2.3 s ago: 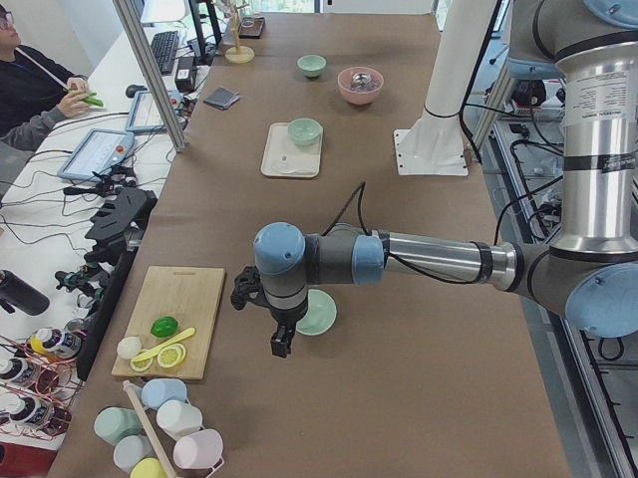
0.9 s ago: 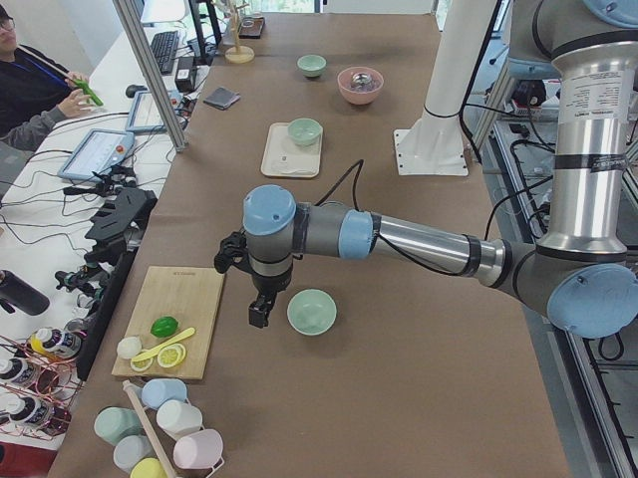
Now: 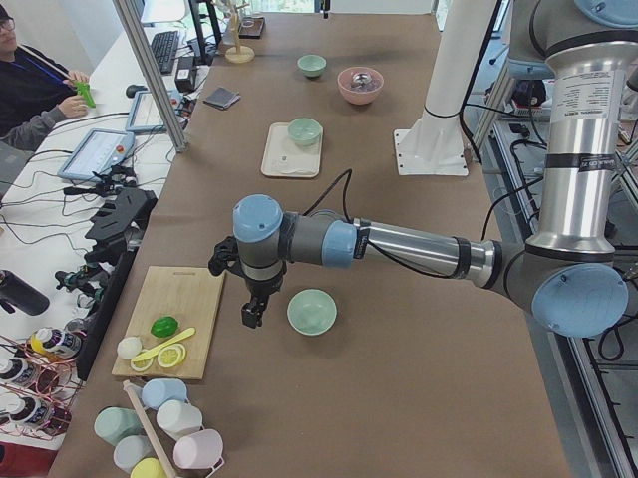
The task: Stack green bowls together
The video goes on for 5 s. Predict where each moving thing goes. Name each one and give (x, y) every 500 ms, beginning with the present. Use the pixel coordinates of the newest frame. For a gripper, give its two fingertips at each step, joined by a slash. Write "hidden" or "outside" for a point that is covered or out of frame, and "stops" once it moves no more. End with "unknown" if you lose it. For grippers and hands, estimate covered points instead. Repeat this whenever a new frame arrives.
green bowl: (312, 312) (312, 312) (312, 312) (312, 312) (312, 312) (312, 312) (311, 303) (308, 279) (303, 220) (298, 162) (299, 141)
robot's left gripper: (260, 326)/(278, 294) (280, 343)/(292, 310) (293, 359)/(301, 328) (298, 357)/(306, 328) (303, 350)/(309, 328) (306, 345)/(311, 327) (308, 328)/(308, 327) (301, 293)/(301, 292) (299, 236)/(299, 234) (302, 178)/(302, 176) (308, 141)/(308, 141)

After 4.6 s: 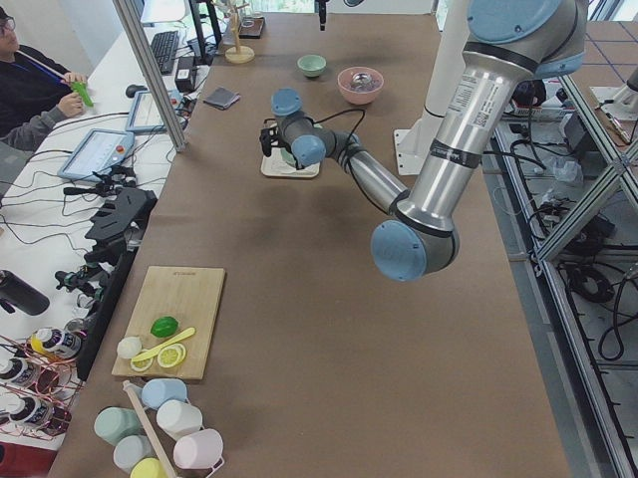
green bowl: (297, 154) (299, 139) (300, 123) (302, 118) (303, 122) (305, 125) stops
robot's left gripper: (302, 170)/(302, 169) (308, 139)/(308, 138) (306, 127)/(306, 127) (308, 134)/(308, 133) (310, 136)/(309, 136) (309, 137)/(309, 137) (309, 138)/(309, 137) (310, 138)/(309, 137) (310, 138)/(310, 137) (308, 141)/(307, 134) (305, 141)/(300, 121)

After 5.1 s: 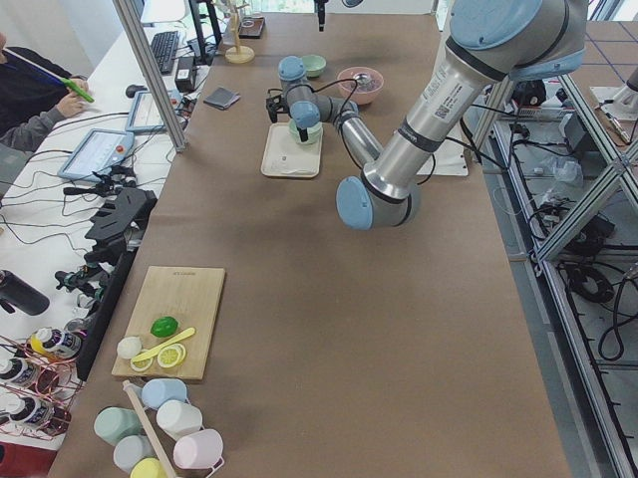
green bowl: (311, 66) (311, 66) (311, 66) (311, 66) (311, 66) (311, 66) (307, 66) (300, 67) (293, 68) (292, 80) (297, 96)
robot's left gripper: (304, 144)/(299, 125) (297, 193)/(299, 170) (292, 246)/(300, 220) (293, 254)/(301, 227) (293, 254)/(301, 228) (293, 254)/(301, 228) (293, 254)/(302, 228) (290, 254)/(298, 227) (275, 285)/(287, 256) (271, 325)/(288, 295) (272, 329)/(290, 298)
robot's right gripper: (322, 32)/(321, 23) (320, 37)/(319, 29) (312, 51)/(313, 43) (312, 59)/(313, 51) (312, 61)/(313, 55) (313, 60)/(313, 57) (313, 59)/(313, 58) (307, 59)/(307, 58) (297, 58)/(297, 57) (298, 74)/(298, 74) (303, 96)/(304, 95)

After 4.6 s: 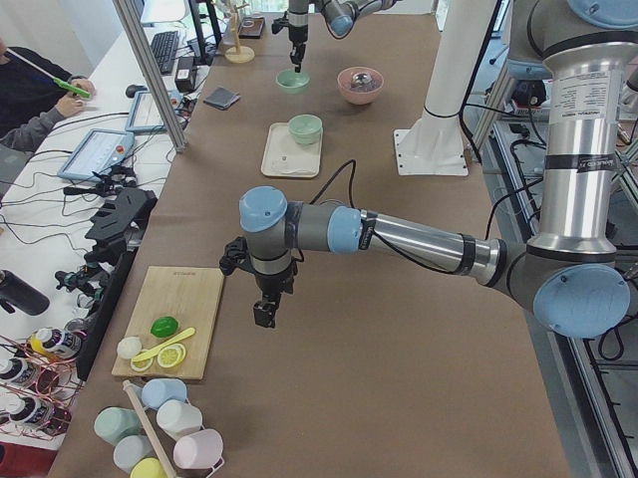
green bowl: (292, 82) (298, 98) (304, 114) (303, 120) stops
robot's right gripper: (298, 77)/(299, 77) (305, 98)/(305, 98) (312, 107)/(312, 107) (310, 112)/(311, 112) (310, 114)/(310, 113) (311, 114)/(311, 114) (310, 114)/(311, 114) (310, 115)/(310, 115) (309, 116)/(310, 115) (305, 117)/(312, 108) (298, 108)/(305, 97)

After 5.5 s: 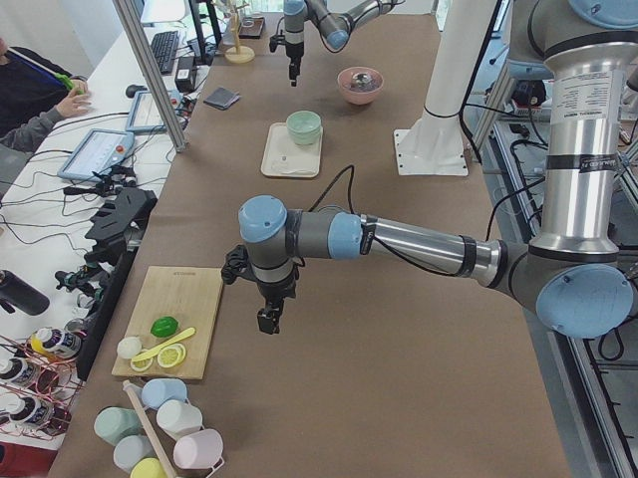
robot's left gripper: (275, 330)/(291, 299) (286, 342)/(301, 309) (298, 343)/(309, 309) (306, 356)/(313, 320) (300, 358)/(307, 321) (293, 346)/(302, 311) stops
robot's right gripper: (294, 88)/(298, 77) (295, 59)/(294, 49) (303, 32)/(301, 22) (315, 18)/(313, 9) (322, 17)/(321, 7) stops

